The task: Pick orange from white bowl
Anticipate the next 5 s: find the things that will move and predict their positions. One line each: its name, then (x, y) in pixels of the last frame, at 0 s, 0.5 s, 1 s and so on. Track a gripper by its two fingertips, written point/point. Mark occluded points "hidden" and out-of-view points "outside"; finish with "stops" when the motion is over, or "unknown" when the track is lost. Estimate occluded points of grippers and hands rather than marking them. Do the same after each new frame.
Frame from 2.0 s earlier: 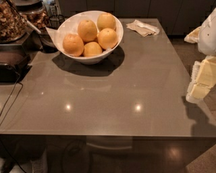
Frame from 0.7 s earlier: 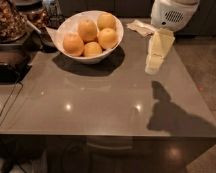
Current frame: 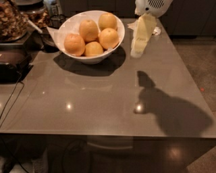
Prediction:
white robot gripper with taped fingers: (136, 56)/(137, 14) (120, 41)/(121, 4) (108, 34)/(109, 1) (104, 32)/(105, 2) (99, 31)/(99, 4) (94, 31)/(93, 6) (91, 32)/(90, 7) (90, 35)/(90, 10) (90, 37)/(89, 12) (90, 39)/(89, 14) (90, 41)/(89, 15)

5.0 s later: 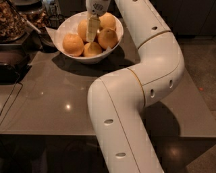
white robot gripper with taped fingers: (90, 41)/(89, 15) (89, 42)/(88, 17) (87, 43)/(86, 18) (87, 42)/(86, 19) (87, 38)/(86, 20) (87, 36)/(86, 21) (87, 35)/(86, 21) (87, 35)/(86, 21) (87, 35)/(86, 21) (87, 36)/(86, 18) (89, 40)/(87, 12)

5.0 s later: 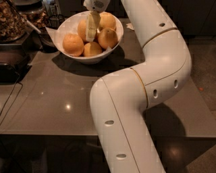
white robot gripper with taped fingers: (89, 40)/(87, 12) (89, 41)/(86, 12) (88, 43)/(84, 14) (89, 45)/(84, 15) (91, 46)/(84, 16) (94, 46)/(86, 17) (95, 46)/(87, 18) (95, 47)/(87, 18) (95, 48)/(87, 19) (94, 45)/(87, 21) (92, 42)/(87, 23)

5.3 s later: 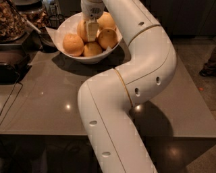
orange: (87, 31) (86, 29) (84, 28) (85, 26) (86, 24) (87, 22) (89, 23) (91, 27) (91, 27) (92, 29) (93, 29)
white robot gripper with taped fingers: (91, 41)/(87, 25) (90, 39)/(86, 23) (88, 38)/(85, 22) (88, 37)/(85, 20) (88, 35)/(86, 18) (89, 33)/(87, 16) (90, 35)/(89, 17) (92, 38)/(91, 20) (92, 38)/(92, 20) (93, 41)/(93, 21) (93, 42)/(94, 21)

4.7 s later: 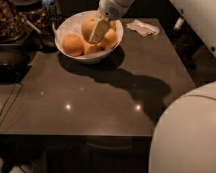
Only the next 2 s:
orange: (92, 30) (93, 29) (93, 31) (93, 36) (91, 42)
white robot gripper with taped fingers: (93, 43)/(93, 22) (93, 43)/(94, 22) (92, 46)/(94, 22) (90, 52)/(93, 27) (88, 58)/(92, 32)

